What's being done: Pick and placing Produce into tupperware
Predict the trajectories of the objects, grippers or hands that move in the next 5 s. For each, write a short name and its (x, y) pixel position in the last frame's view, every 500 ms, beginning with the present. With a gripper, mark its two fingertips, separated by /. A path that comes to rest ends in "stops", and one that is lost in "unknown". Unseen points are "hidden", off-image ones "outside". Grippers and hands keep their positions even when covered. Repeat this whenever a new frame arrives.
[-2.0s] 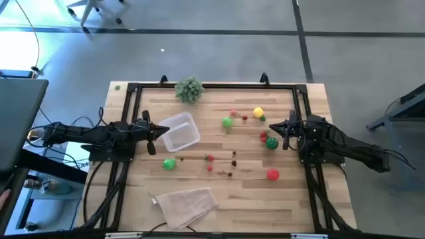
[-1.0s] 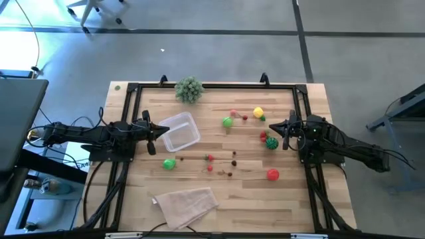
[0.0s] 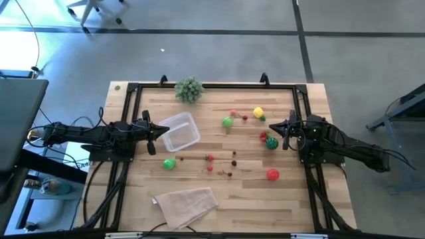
clear plastic container: (179, 131) (179, 131) (179, 131) (179, 131) (179, 131) (179, 131) (179, 131) (179, 131) (185, 135) (201, 139) (211, 140)
robot's left gripper: (170, 129)/(170, 129) (170, 129)/(170, 129) (170, 130)/(170, 130) (170, 130)/(170, 130) (169, 127)/(169, 127) (170, 125)/(170, 126) (180, 133)/(180, 133) (191, 138)/(191, 138) (204, 142)/(204, 142) (222, 143)/(222, 143) (222, 145)/(222, 145)
robot's right gripper: (269, 126)/(269, 126) (269, 126)/(269, 126) (270, 120)/(270, 120) (276, 107)/(276, 107) (286, 97)/(286, 97) (274, 101)/(274, 101) (260, 117)/(260, 117) (257, 128)/(257, 128) (256, 132)/(256, 132) stops

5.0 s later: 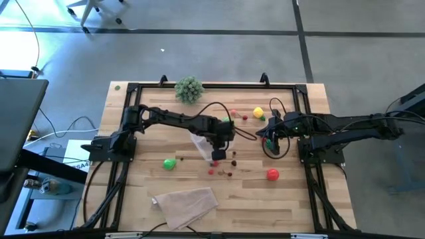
robot's left gripper: (222, 145)/(222, 145) (223, 139)/(223, 139) (214, 130)/(214, 130) (187, 132)/(187, 132) (167, 143)/(167, 143) stops
robot's right gripper: (256, 133)/(256, 133) (256, 133)/(256, 133) (261, 131)/(261, 131) (264, 137)/(264, 137) (265, 138)/(265, 138) (265, 135)/(266, 134) (266, 132)/(269, 128) (268, 135)/(272, 133) (269, 137)/(274, 134) (268, 138)/(274, 135) (267, 142)/(277, 138)

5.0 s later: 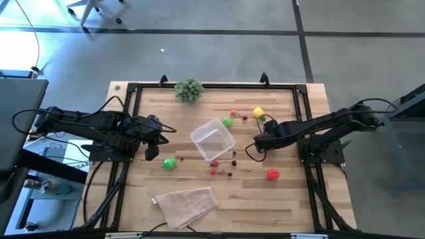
robot's right gripper: (267, 142)/(277, 138) (266, 145)/(278, 141) (264, 146)/(276, 144) (262, 145)/(273, 143) (260, 143)/(273, 141) (258, 144)/(272, 141) (257, 143)/(271, 141) (257, 143)/(268, 141) (256, 144)/(267, 141) (251, 141)/(261, 137) (232, 133)/(240, 124)

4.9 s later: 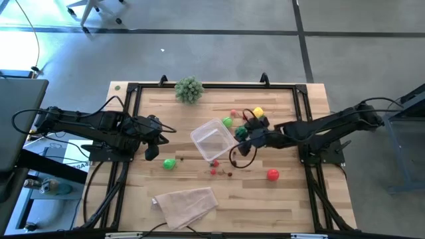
green toy watermelon: (241, 133) (225, 125) (223, 133) (221, 140) hidden hidden hidden hidden (226, 137) (228, 141) (228, 141)
robot's right gripper: (235, 135)/(243, 127) (220, 129)/(227, 119) (215, 141)/(220, 131) (219, 145)/(223, 135) (219, 147)/(223, 137) (219, 147)/(224, 134) (212, 142)/(217, 128) (211, 140)/(215, 131) (207, 134)/(211, 126) (220, 129)/(224, 122) (249, 110)/(255, 104)

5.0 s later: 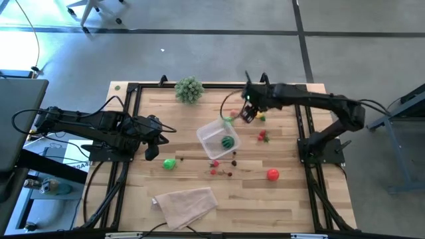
robot's right gripper: (249, 110)/(255, 104) (254, 107)/(261, 102) (254, 114)/(260, 110) (255, 116)/(263, 111) (254, 118)/(265, 114) (254, 118)/(266, 115) (253, 118)/(265, 115) (252, 120)/(264, 117) (252, 120)/(261, 118) (253, 120)/(260, 118) (251, 116)/(258, 114)

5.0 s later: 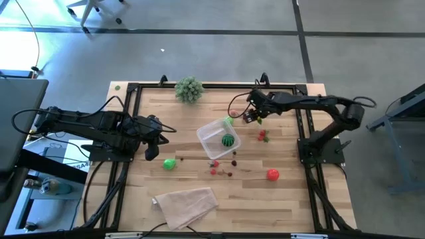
yellow toy pineapple: (258, 115) (235, 116) (221, 125) (217, 131) (218, 133) stops
robot's right gripper: (251, 116)/(258, 114) (231, 119)/(234, 112) (216, 129)/(219, 122) (214, 135)/(216, 128) (216, 137)/(218, 130) (216, 139)/(219, 129) (215, 136)/(218, 125) (233, 128)/(240, 119) (259, 149)/(269, 142) (270, 166)/(282, 161) (271, 177)/(282, 173)

